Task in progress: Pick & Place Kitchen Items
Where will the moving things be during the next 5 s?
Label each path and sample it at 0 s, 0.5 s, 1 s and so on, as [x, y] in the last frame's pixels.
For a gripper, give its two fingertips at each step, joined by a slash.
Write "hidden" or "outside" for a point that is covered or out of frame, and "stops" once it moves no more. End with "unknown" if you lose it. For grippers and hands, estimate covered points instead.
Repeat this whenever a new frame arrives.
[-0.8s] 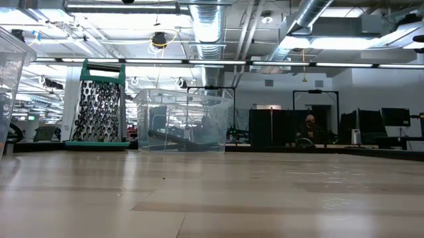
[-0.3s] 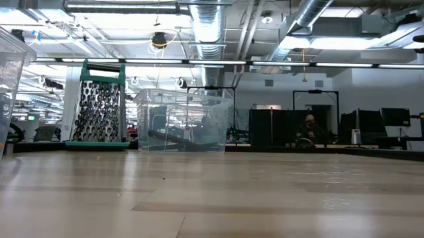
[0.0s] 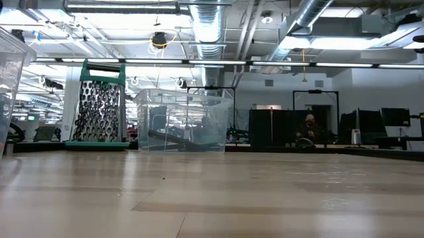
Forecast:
robot's right gripper: outside outside outside outside outside outside outside outside outside [323, 19]/[323, 19] [318, 39]/[318, 39]

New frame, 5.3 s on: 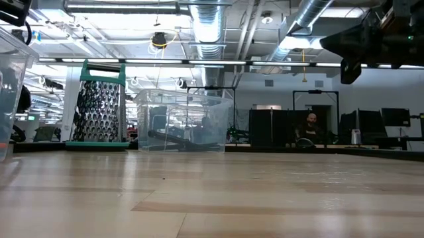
robot's left gripper: outside outside outside [75, 19]/[75, 19] [95, 42]/[94, 42] [95, 44]/[94, 44] [95, 43]/[94, 43] [94, 35]/[94, 34] [98, 36]/[98, 36] stops

